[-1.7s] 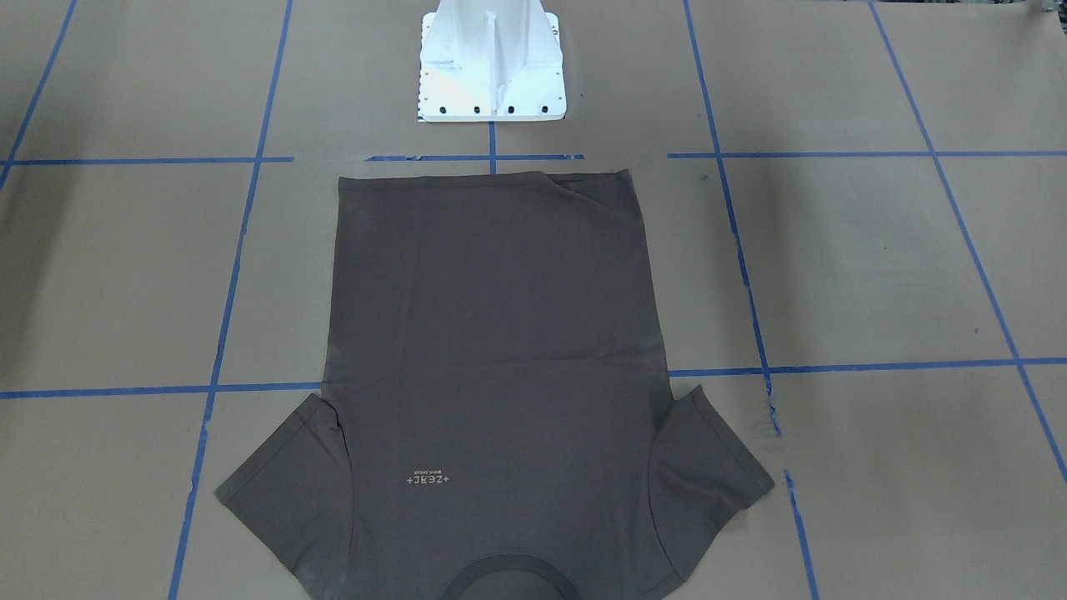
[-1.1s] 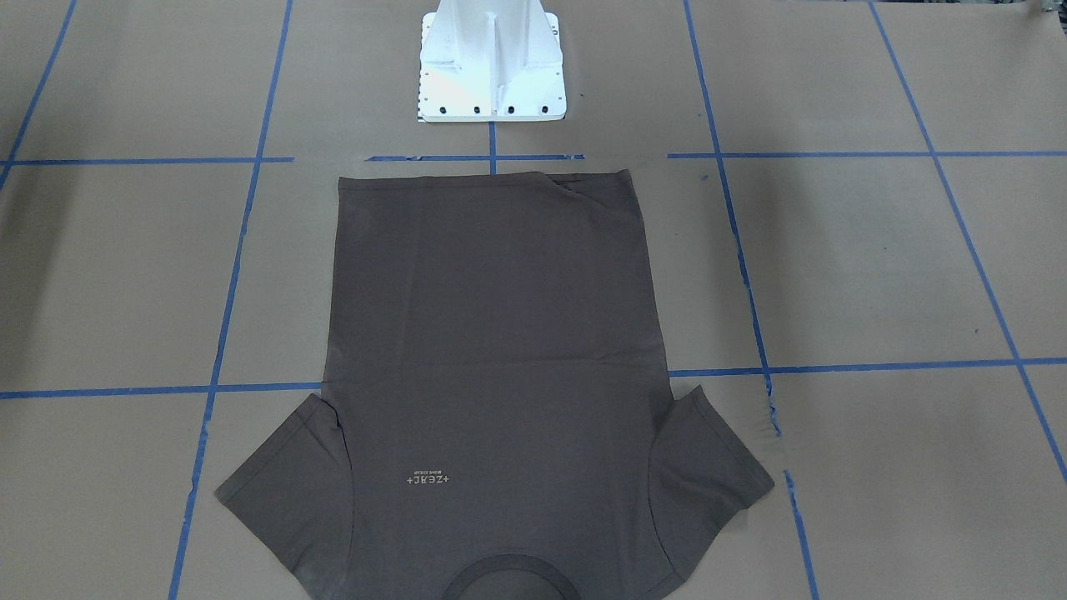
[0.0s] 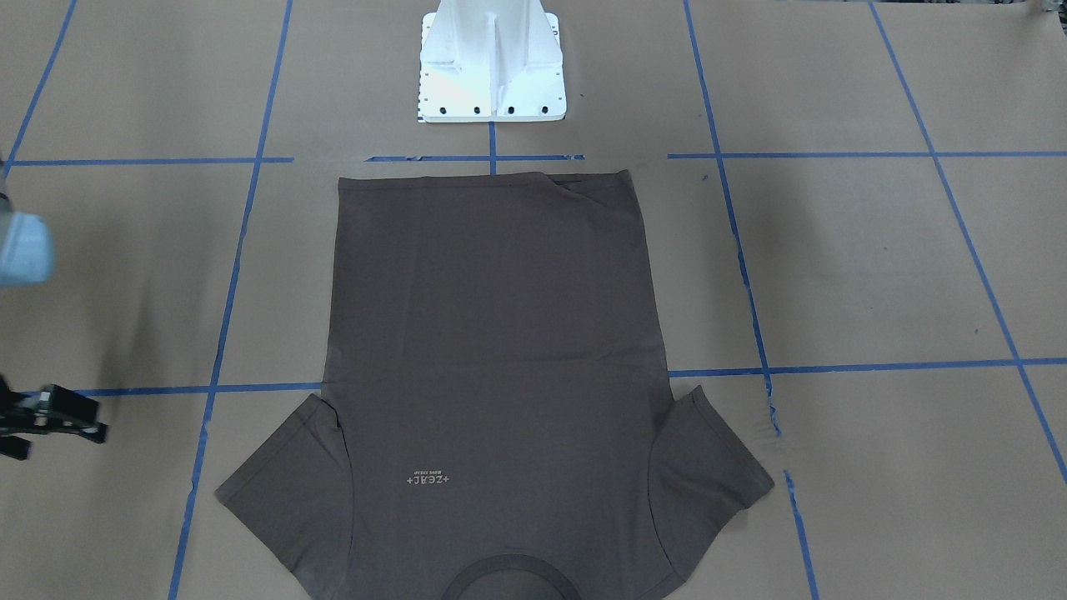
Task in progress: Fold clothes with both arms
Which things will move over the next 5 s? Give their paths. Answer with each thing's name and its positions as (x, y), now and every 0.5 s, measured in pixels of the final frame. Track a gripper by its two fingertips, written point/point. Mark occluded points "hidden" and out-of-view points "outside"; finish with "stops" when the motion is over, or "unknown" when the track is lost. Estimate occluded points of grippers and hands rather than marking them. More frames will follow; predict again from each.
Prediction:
robot's left gripper: outside outside outside outside outside outside outside outside outside outside (933, 411)/(863, 402)
robot's right gripper: (100, 435)/(29, 450) (217, 442)/(152, 453) (264, 466)/(198, 475) (268, 481)/(202, 488) (262, 486)/(203, 491) (247, 492)/(235, 493) (261, 499)/(259, 499) (367, 495)/(365, 496) (439, 476)/(426, 478) (454, 457)/(393, 464) (336, 406)/(264, 409)

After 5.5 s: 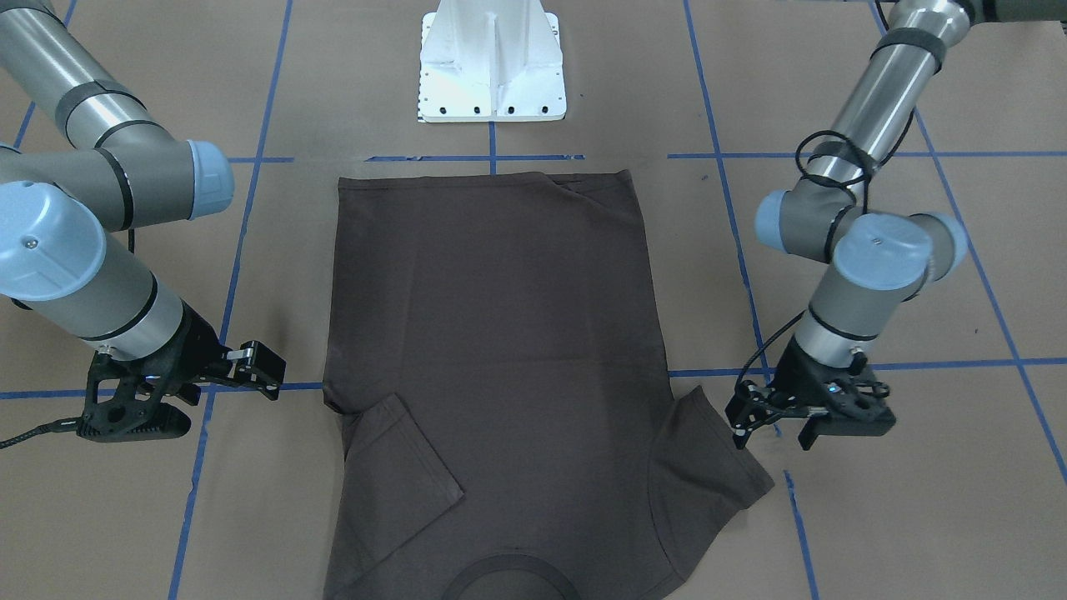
robot's left gripper: (801, 447)/(741, 445) (782, 473)/(722, 476) (791, 483)/(735, 487) (783, 486)/(742, 489) (761, 489)/(757, 489) (734, 474)/(732, 474) (646, 457)/(644, 457) (598, 476)/(596, 476) (605, 455)/(550, 460) (667, 368)/(603, 364) (713, 325)/(647, 317)
robot's right gripper: (274, 393)/(201, 398) (276, 397)/(204, 401) (278, 402)/(206, 406) (279, 404)/(207, 407) (279, 405)/(207, 408) (279, 405)/(207, 409) (281, 405)/(209, 409) (283, 404)/(211, 408) (296, 390)/(226, 393) (324, 286)/(263, 285) (375, 200)/(322, 196)

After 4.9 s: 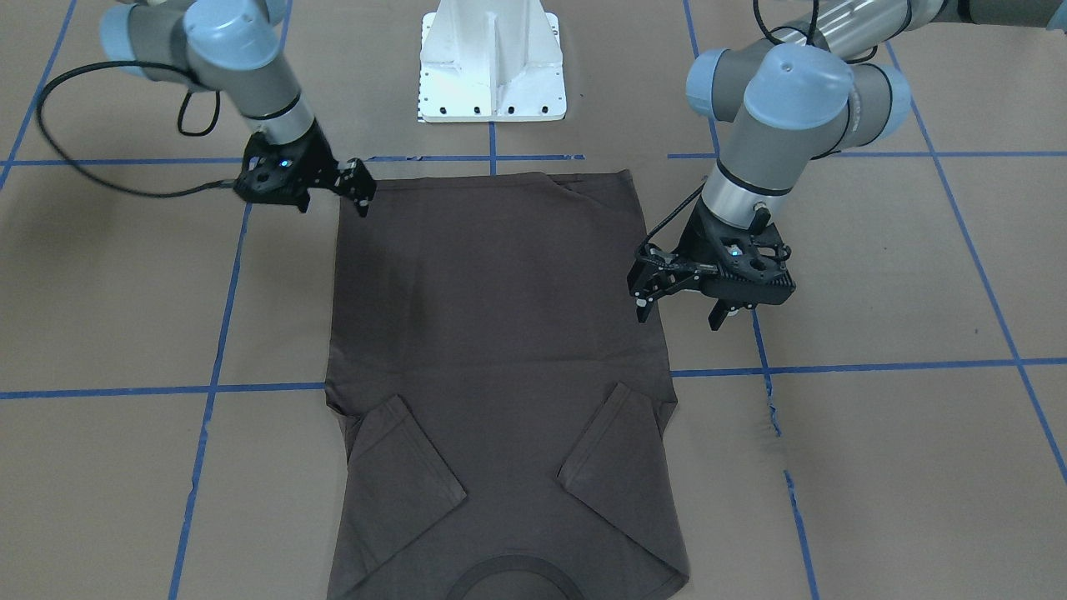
robot's left gripper: (708, 329)/(642, 321) (719, 323)/(653, 315) (720, 323)/(654, 315) (721, 323)/(655, 316) (723, 325)/(657, 318) (734, 319)/(669, 315) (701, 228)/(652, 238) (641, 172)/(603, 186) (634, 165)/(603, 178) stops
robot's right gripper: (360, 218)/(305, 215) (384, 189)/(333, 183) (371, 195)/(322, 188) (361, 195)/(333, 191) (359, 191)/(347, 189) (360, 181)/(359, 181) (369, 172)/(368, 172) stops

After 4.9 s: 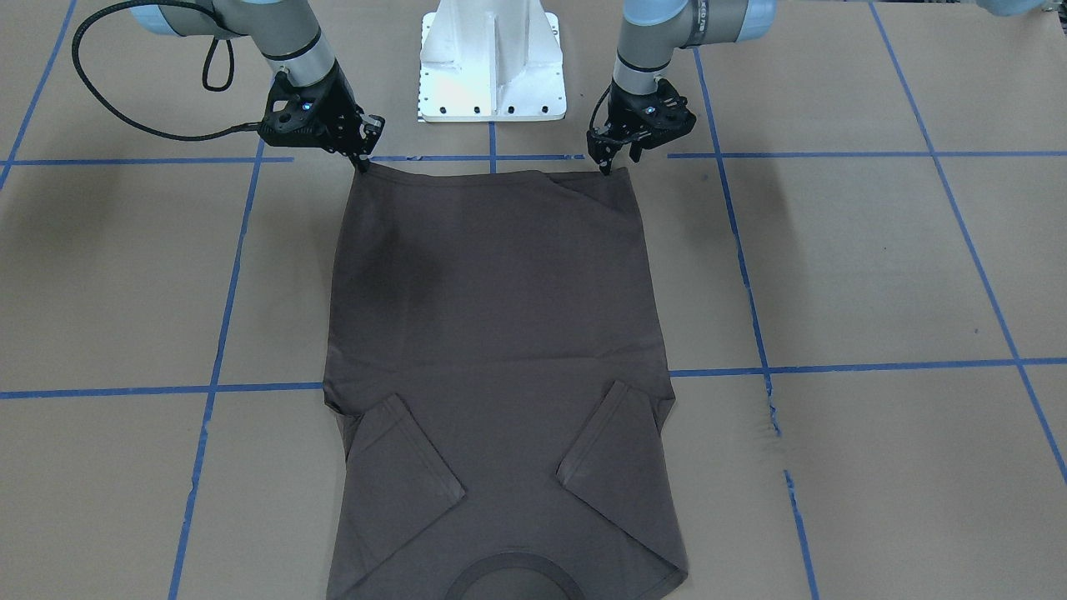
dark brown T-shirt: (500, 393) (500, 393) (500, 393) (500, 393) (501, 391) (502, 384) (502, 353) (500, 279) (500, 283) (501, 297) (504, 327)
robot's left gripper: (633, 162)/(605, 174) (633, 168)/(606, 180) (633, 172)/(610, 182) (625, 177)/(620, 179) (627, 177)/(626, 177) (648, 164)/(647, 164) (643, 128)/(642, 128) (628, 42)/(627, 42) (631, 47)/(631, 47) (663, 150)/(662, 150) (693, 256)/(692, 257)
robot's right gripper: (365, 170)/(364, 170) (365, 170)/(364, 170) (365, 171)/(364, 171) (365, 171)/(363, 171) (363, 170)/(361, 170) (350, 168)/(349, 168) (337, 137)/(336, 137) (329, 63)/(327, 63) (324, 89)/(322, 89) (312, 221)/(310, 221) (328, 331)/(326, 331)

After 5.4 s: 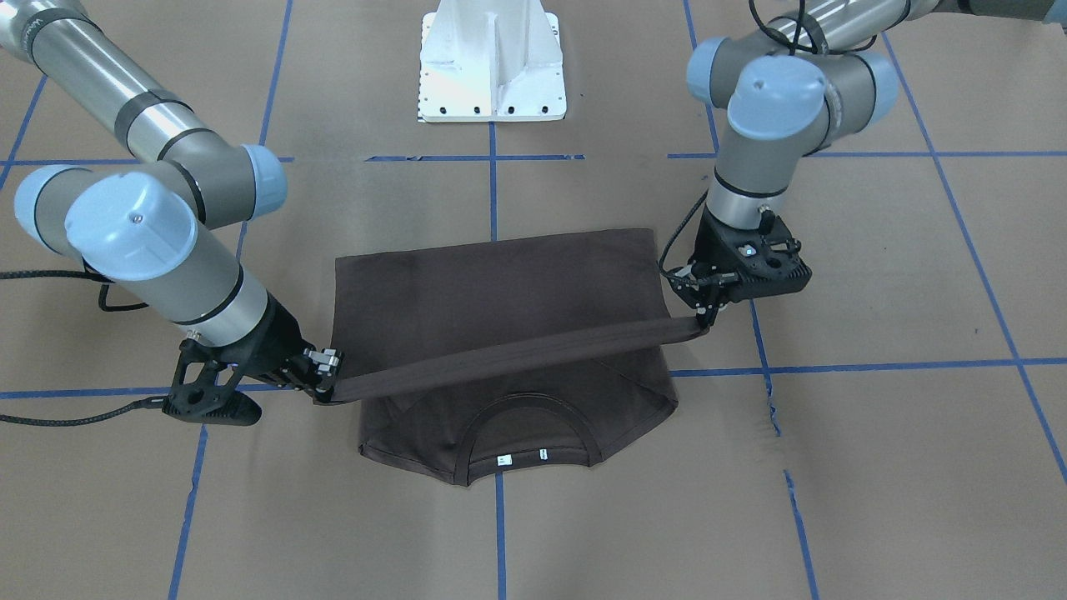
dark brown T-shirt: (507, 352) (506, 352) (505, 352) (505, 352) (505, 352) (505, 352) (500, 347) (473, 319) (445, 292) (423, 266) (410, 245)
robot's left gripper: (705, 323)/(703, 323) (711, 356)/(710, 357) (700, 367)/(699, 367) (696, 372)/(689, 374) (719, 363)/(660, 372) (717, 348)/(654, 357) (716, 344)/(652, 353) (718, 344)/(653, 353) (716, 341)/(651, 351) (708, 335)/(644, 345) (661, 279)/(601, 288)
robot's right gripper: (327, 395)/(325, 394) (317, 414)/(315, 414) (338, 423)/(336, 422) (346, 423)/(341, 423) (367, 373)/(318, 372) (369, 303)/(315, 302) (373, 291)/(323, 290) (361, 284)/(355, 284) (338, 230)/(337, 230) (323, 111)/(322, 112) (342, 91)/(317, 92)

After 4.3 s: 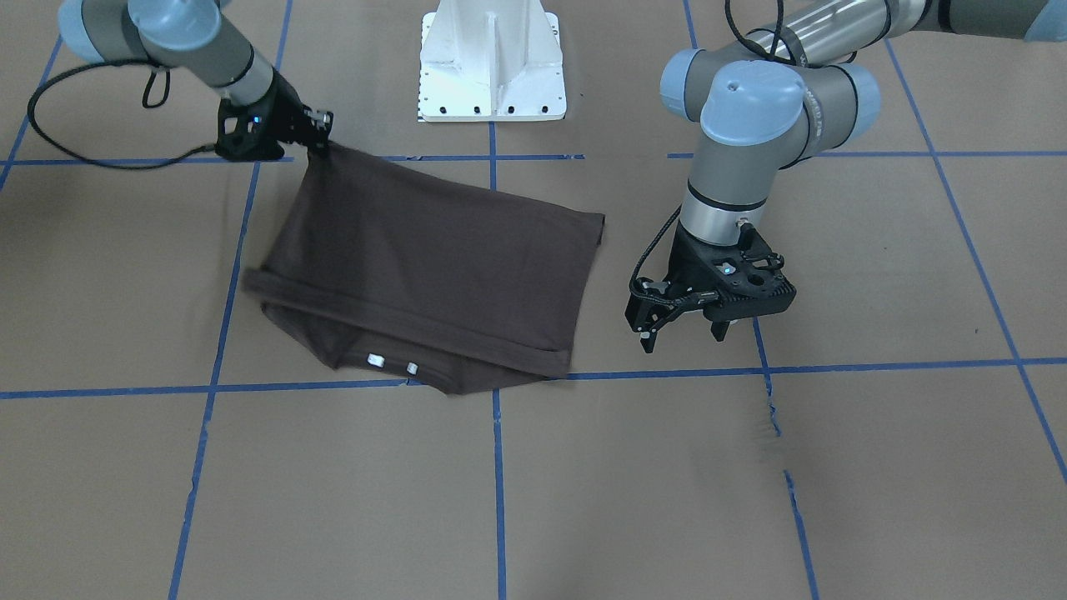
dark brown T-shirt: (429, 275) (415, 253) (401, 231) (398, 227) (398, 227) (408, 233) (443, 253) (478, 274) (490, 298) (497, 322) (502, 340)
robot's left gripper: (714, 340)/(649, 350) (688, 315)/(625, 323) (610, 208)/(558, 222) (580, 165)/(539, 184) (579, 186)/(540, 203) (569, 204)/(555, 210) (574, 221)/(571, 222) (629, 309)/(626, 310) (614, 424)/(611, 426) (601, 474)/(596, 476) (638, 462)/(580, 473)
robot's right gripper: (325, 156)/(324, 156) (331, 82)/(319, 83) (350, 118)/(307, 122) (359, 150)/(310, 155) (364, 158)/(316, 162) (363, 161)/(314, 165) (360, 163)/(311, 167) (355, 170)/(306, 173) (352, 179)/(303, 182) (363, 192)/(313, 195) (378, 206)/(322, 208)

